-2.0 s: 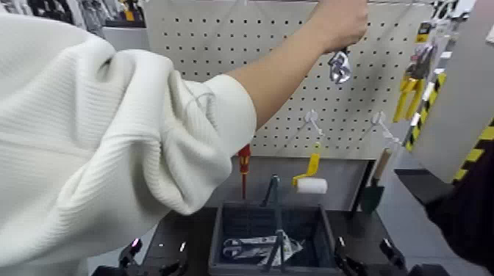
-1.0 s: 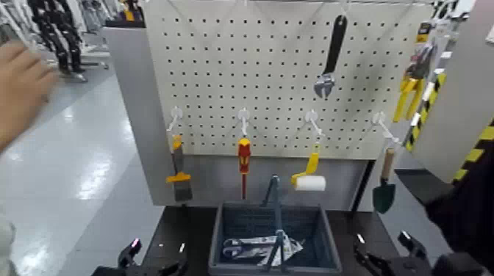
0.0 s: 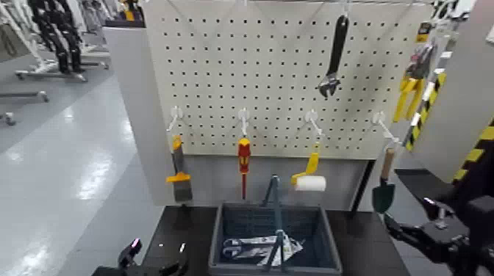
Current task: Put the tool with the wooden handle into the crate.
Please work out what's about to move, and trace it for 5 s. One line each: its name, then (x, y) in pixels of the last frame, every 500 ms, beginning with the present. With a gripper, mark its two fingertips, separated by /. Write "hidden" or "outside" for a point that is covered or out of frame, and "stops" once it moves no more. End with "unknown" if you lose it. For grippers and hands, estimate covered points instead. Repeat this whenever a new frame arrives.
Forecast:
green trowel with wooden handle: (384, 184) (381, 184) (373, 184) (382, 183) (378, 184) (374, 184) (374, 184) (375, 184) (378, 183) stops
robot's right gripper: (387, 220)/(425, 204) (389, 207)/(424, 189) (390, 201)/(420, 182) (383, 191)/(411, 173) (375, 185)/(401, 168) (370, 178)/(394, 163) (365, 170)/(376, 164) (365, 167)/(366, 166) (365, 166)/(366, 166) (371, 161)/(372, 160) (370, 161)/(372, 160)

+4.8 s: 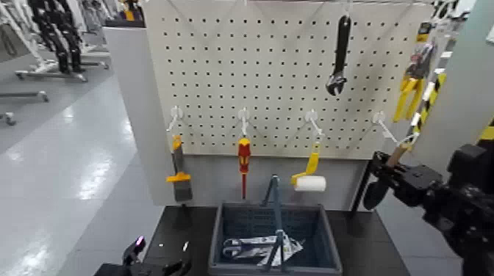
green trowel with wooden handle: (385, 178) (374, 184) (364, 191) (348, 202) (328, 214) (316, 219) (302, 226) (286, 242) (281, 253) stops
robot's right gripper: (373, 159)/(374, 159) (364, 161)/(366, 160) (357, 168)/(358, 168) (341, 179)/(342, 179) (324, 190)/(325, 190) (308, 195)/(309, 195) (303, 197)/(310, 195) (305, 200)/(325, 196) (307, 200)/(329, 195) (319, 199)/(351, 192) (329, 210)/(369, 203)

